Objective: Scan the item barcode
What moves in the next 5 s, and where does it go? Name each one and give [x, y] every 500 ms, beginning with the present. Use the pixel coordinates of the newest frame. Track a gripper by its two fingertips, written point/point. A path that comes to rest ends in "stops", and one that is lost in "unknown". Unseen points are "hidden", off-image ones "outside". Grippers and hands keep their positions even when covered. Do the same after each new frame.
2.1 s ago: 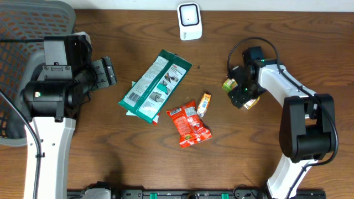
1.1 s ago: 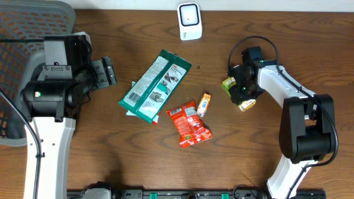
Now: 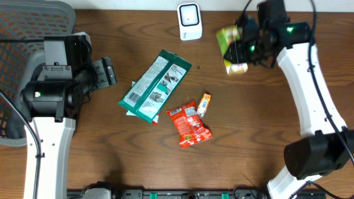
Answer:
green and yellow drink carton: [232, 50] [205, 11] [187, 8] [186, 13] [185, 16] [183, 18] [189, 18] [241, 23] [293, 68] [305, 92] [306, 94]
robot's right gripper: [226, 56]/[235, 55] [200, 4]/[208, 5] [179, 2]/[182, 6] [183, 12]/[185, 17] [179, 15]/[182, 21] [179, 18]/[181, 23] [182, 19]/[185, 23] [237, 29]/[245, 32] [292, 73]/[302, 75] [297, 86]/[320, 92] [286, 76]/[310, 87]

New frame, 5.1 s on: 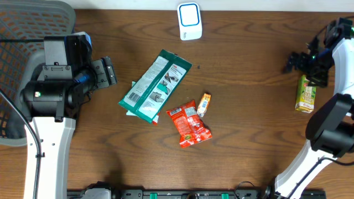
small orange and white pack: [204, 104] [204, 104] [205, 105] [205, 106] [206, 106] [241, 101] [236, 99] [224, 97] [222, 96] [223, 93] [230, 76]
robot's right gripper: [280, 71]/[303, 83] [227, 74]/[241, 81] [193, 94]/[209, 97] [200, 97]/[213, 99] [205, 100]/[209, 101] [240, 95]/[244, 96] [227, 91]/[242, 93] [214, 94]/[229, 95] [223, 86]/[234, 90] [223, 97]/[228, 99] [225, 92]/[226, 92]

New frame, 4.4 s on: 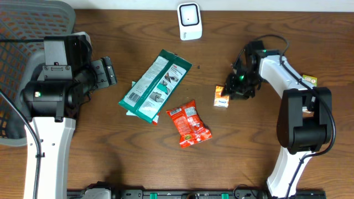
small orange and white pack: [222, 96] [228, 80] [235, 63] hidden hidden [196, 11] hidden [252, 35] [271, 70] [269, 92] [269, 96]
robot's right gripper: [222, 95]/[230, 98] [224, 94]/[225, 94] [235, 71]/[235, 71] [233, 8]/[233, 8] [197, 7]/[197, 7] [198, 12]/[198, 12] [203, 21]/[203, 21] [255, 36]/[255, 36] [274, 70]/[274, 70] [275, 93]/[275, 93] [268, 95]/[289, 100]

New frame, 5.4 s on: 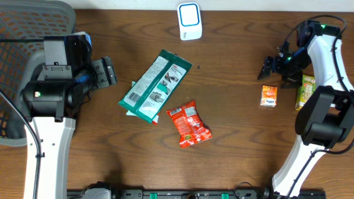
green and yellow drink carton: [306, 94] [310, 93] [314, 93] stops
small orange and white pack: [269, 96] [283, 99] [296, 101] [304, 102] stops
red snack bag: [189, 124] [189, 124] [189, 124] [189, 124] [189, 124] [189, 124] [186, 128] [182, 131] [182, 133] [203, 124] [212, 121]
robot's right gripper: [258, 78]/[279, 87] [244, 93]/[259, 97] [270, 95]/[286, 100] [269, 94]/[283, 101] [223, 94]/[232, 98] [193, 112]/[203, 111] [177, 119]/[185, 117] [181, 121]/[192, 121] [179, 129]/[182, 129] [206, 118]/[209, 118] [213, 114]/[225, 116]

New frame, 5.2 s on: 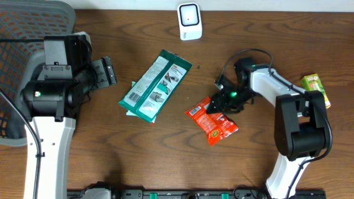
red snack bag: [212, 121] [207, 122] [206, 123] [206, 123] [206, 123] [215, 103] [225, 83] [236, 56] [235, 13] hidden [202, 4]
robot's right gripper: [207, 113]/[218, 114] [207, 114]/[208, 114] [206, 116]/[206, 116] [206, 116]/[206, 116] [206, 115]/[206, 115] [209, 117]/[209, 117] [216, 98]/[216, 98] [235, 48]/[235, 48] outside outside [195, 1]/[195, 1]

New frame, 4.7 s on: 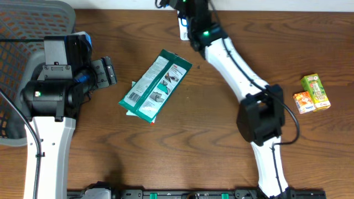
red snack bag: hidden [202, 5] [201, 9] hidden [272, 76] [273, 82] [275, 92] [275, 94] [275, 94] [286, 94] [289, 94]
robot's right gripper: outside [196, 8]/[196, 8] [189, 9]/[189, 9] [202, 13]/[202, 13] [257, 48]/[257, 48] [278, 77]/[278, 77] [268, 82]/[289, 84] [248, 80]/[264, 83] [234, 93]/[248, 93] [256, 95]/[273, 94] [251, 89]/[267, 90]

